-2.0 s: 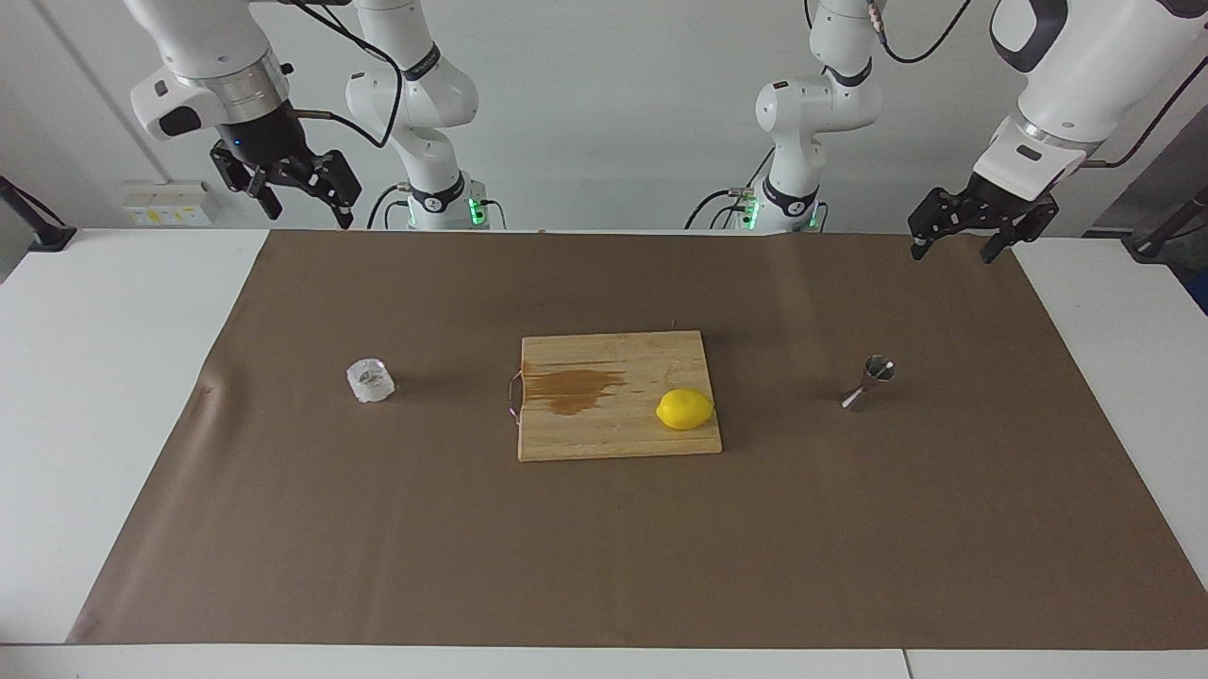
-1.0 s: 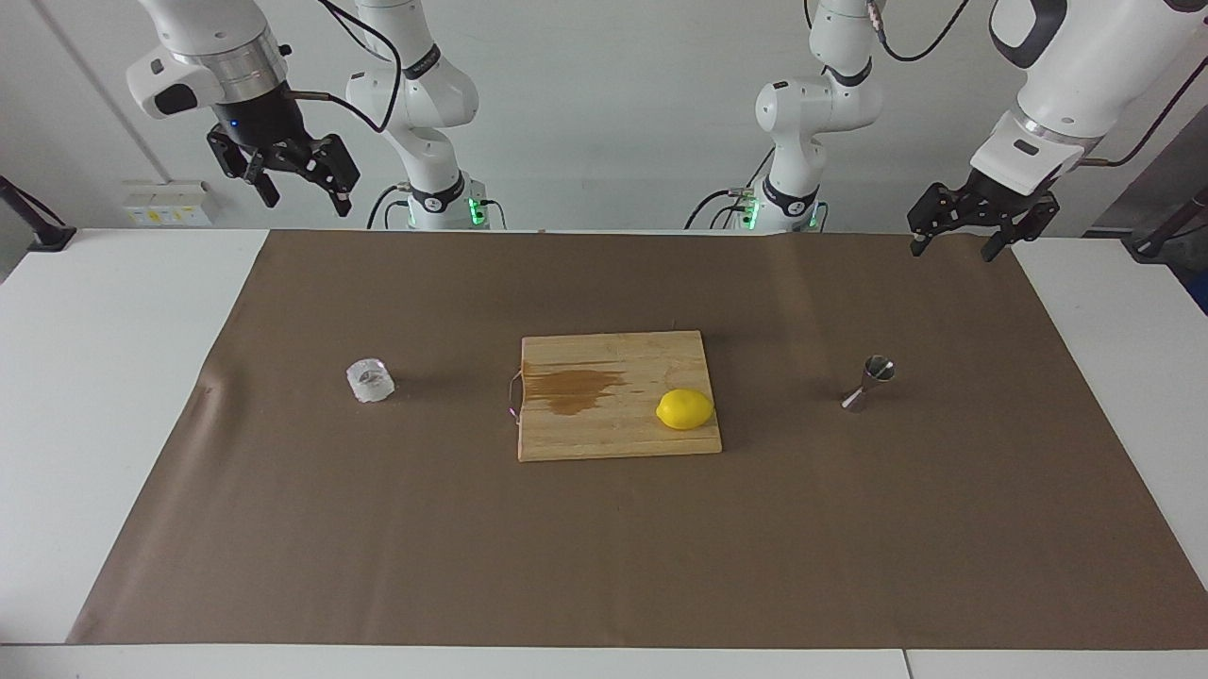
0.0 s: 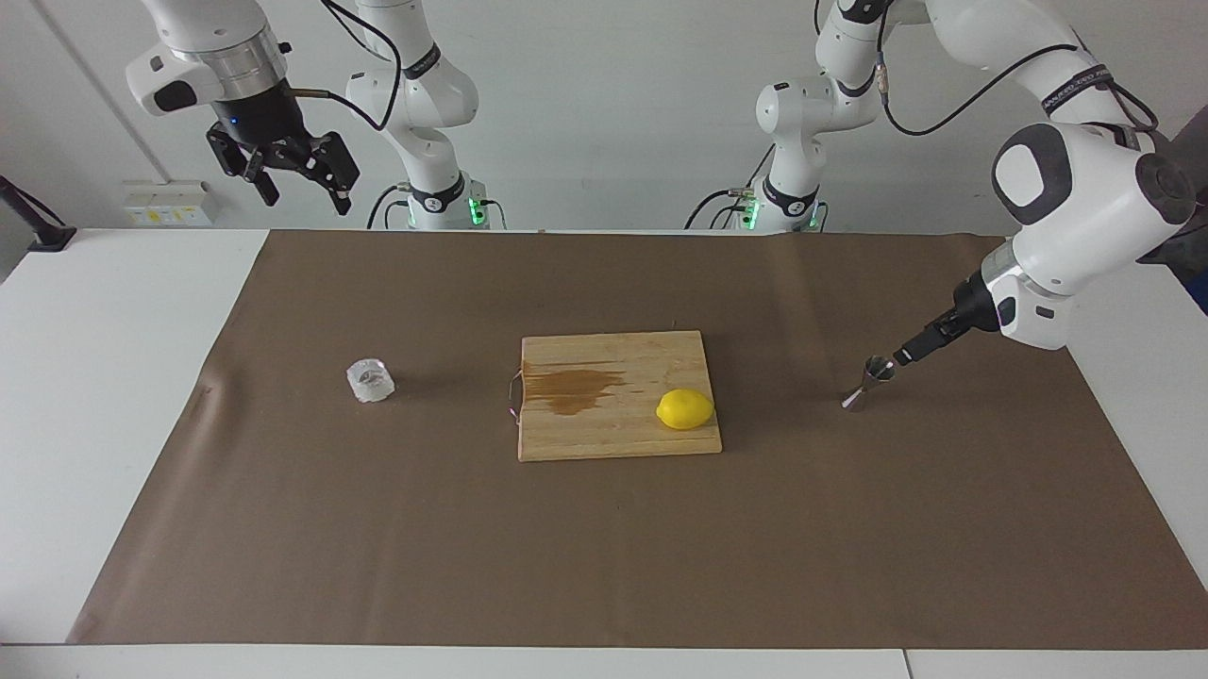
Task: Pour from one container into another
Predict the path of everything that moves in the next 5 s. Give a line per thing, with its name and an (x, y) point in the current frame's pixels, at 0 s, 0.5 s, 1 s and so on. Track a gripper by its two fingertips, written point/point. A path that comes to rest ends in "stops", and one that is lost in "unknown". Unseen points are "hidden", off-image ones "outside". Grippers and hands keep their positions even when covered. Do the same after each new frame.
metal jigger: (868, 383) (868, 383) (868, 383) (868, 383) (868, 383) (868, 383) (868, 383) (866, 385) (857, 382) (757, 355) (677, 361)
robot's left gripper: (906, 354)/(946, 333) (896, 375)/(895, 334) (909, 392)/(882, 347) (903, 396)/(870, 353) (903, 394)/(869, 351) (896, 392)/(869, 356) (889, 388)/(870, 363) (888, 387)/(870, 364) (864, 378)/(846, 351) (782, 361)/(768, 332) (692, 364)/(678, 336)

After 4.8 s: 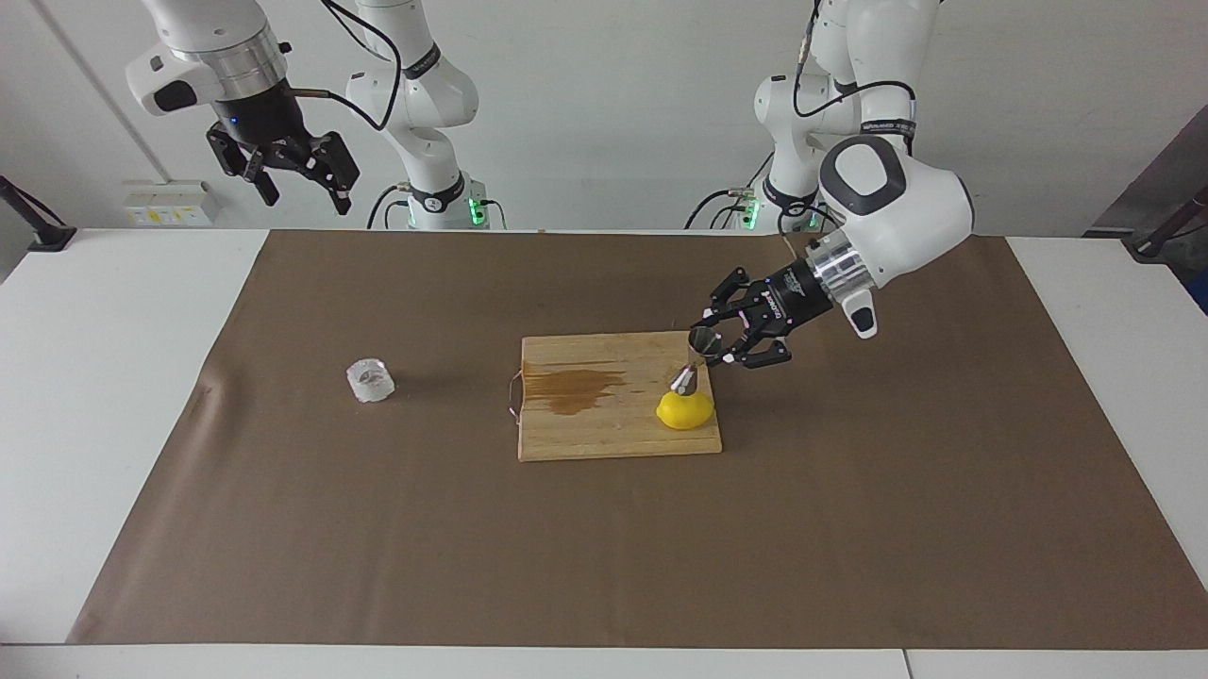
metal jigger: (695, 360) (639, 362) (595, 354) (590, 361) stops
robot's left gripper: (723, 362)/(709, 333) (640, 358)/(624, 332) (599, 346)/(581, 325) (602, 363)/(584, 343) (599, 363)/(580, 342) (606, 366)/(579, 336) (613, 354)/(577, 315) (690, 379)/(652, 333) (768, 388)/(748, 341) (787, 404)/(803, 369) (842, 395)/(895, 381)
robot's right gripper: (276, 200)/(343, 209) (276, 200)/(343, 209) (275, 200)/(343, 209) (270, 205)/(340, 211) (279, 218)/(348, 222) (282, 221)/(350, 225) (284, 228)/(354, 228) (302, 268)/(365, 243) (316, 304)/(358, 264) (326, 354)/(350, 310) (343, 390)/(361, 348)

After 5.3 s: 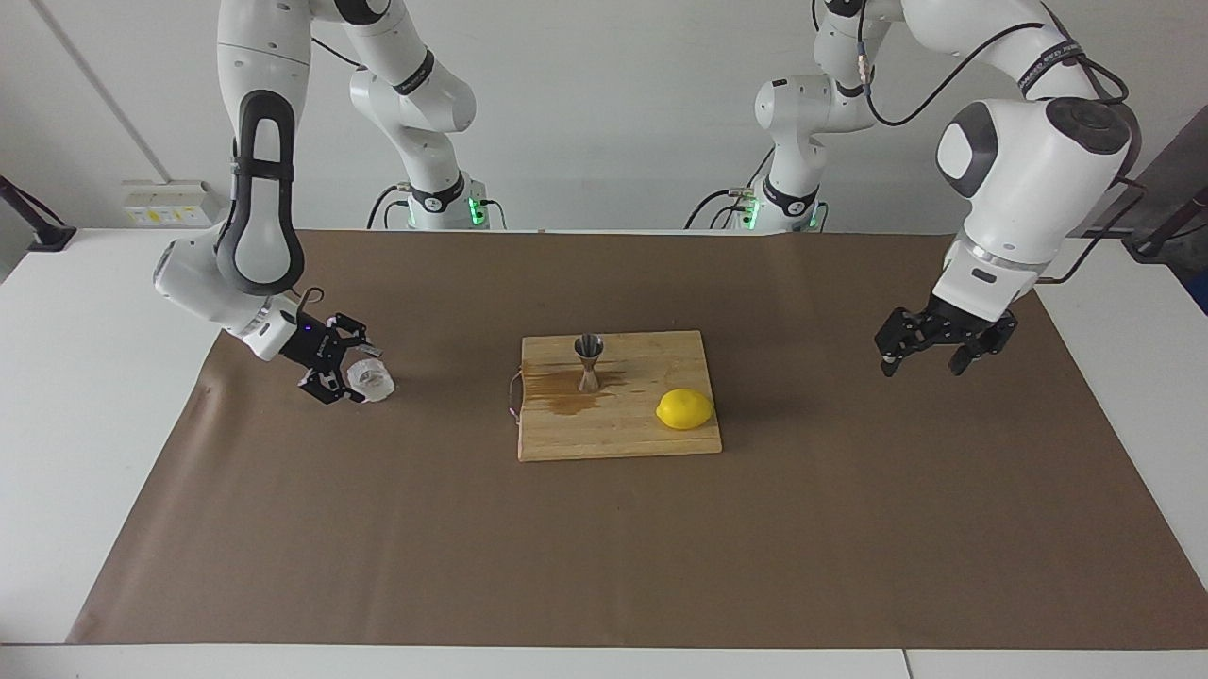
small clear glass cup: (370, 381) (370, 381) (381, 374) (426, 364) (472, 358) (518, 352) (544, 349) (556, 348) (556, 343) (557, 335) (557, 331)
robot's left gripper: (891, 371)/(954, 369) (956, 314)/(1023, 316) (927, 253)/(993, 253) (910, 253)/(974, 252) stops
robot's right gripper: (364, 399)/(379, 358) (376, 397)/(385, 372) (382, 394)/(391, 372) (436, 384)/(445, 360) (478, 380)/(487, 355) (516, 372)/(523, 349) (532, 372)/(535, 351) (548, 368)/(548, 349) (545, 361)/(541, 342) (548, 352)/(544, 333) (547, 348)/(542, 329)

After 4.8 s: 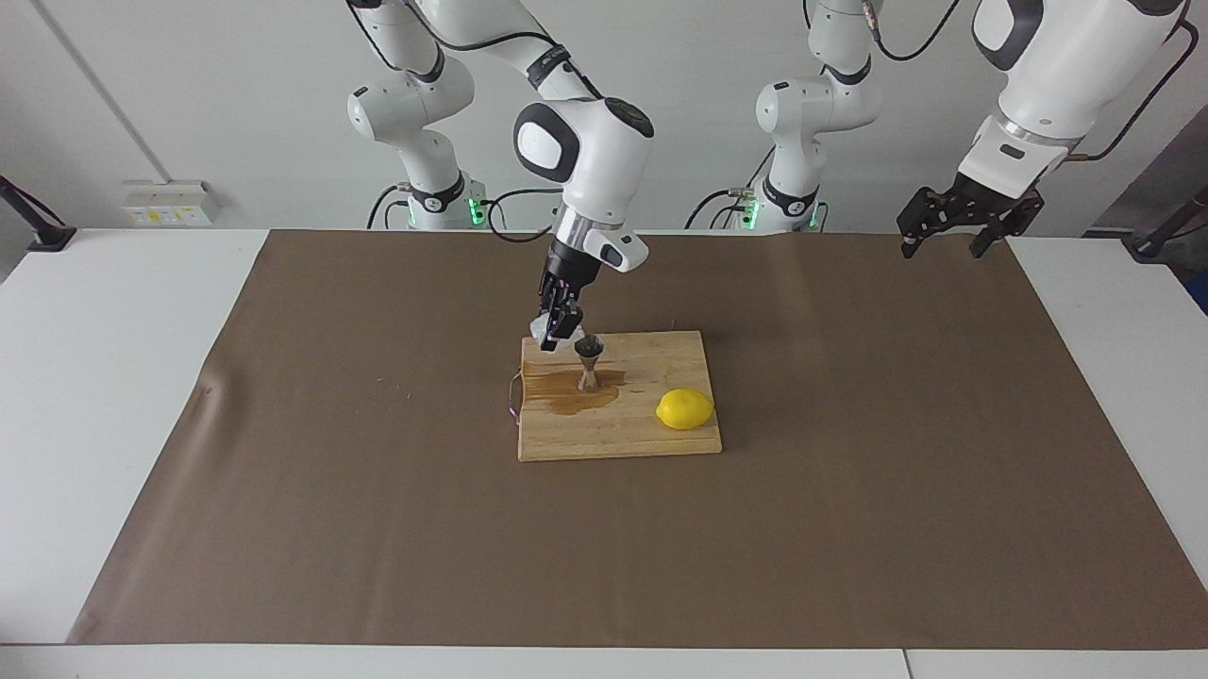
small clear glass cup: (557, 332) (557, 330) (559, 328) (559, 328) (559, 330) (561, 332) (568, 332) (565, 332) (558, 334) (505, 348) (483, 353)
robot's right gripper: (548, 349)/(543, 330) (550, 346)/(544, 328) (551, 346)/(545, 327) (550, 345)/(544, 327) (549, 347)/(543, 329) (550, 347)/(546, 329) (558, 346)/(557, 328) (550, 350)/(553, 331) (542, 353)/(546, 333) (494, 369)/(500, 345) (451, 375)/(455, 349)

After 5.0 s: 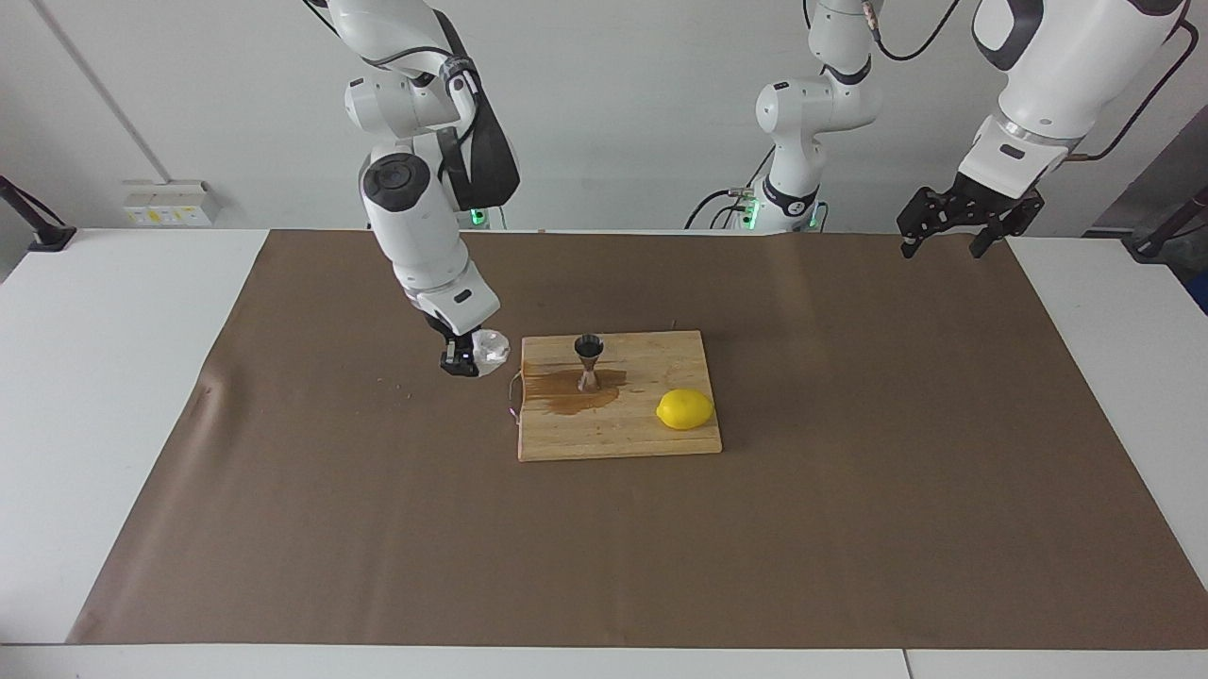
small clear glass cup: (483, 353) (420, 356) (384, 364) (381, 372) stops
robot's right gripper: (451, 375)/(455, 349) (410, 377)/(413, 354) (382, 385)/(384, 364) (381, 392)/(386, 353) (380, 376)/(390, 335) (363, 358)/(387, 314) (358, 346)/(399, 301) (330, 313)/(397, 278) (300, 293)/(379, 274) (300, 277)/(377, 271) (295, 255)/(367, 256)

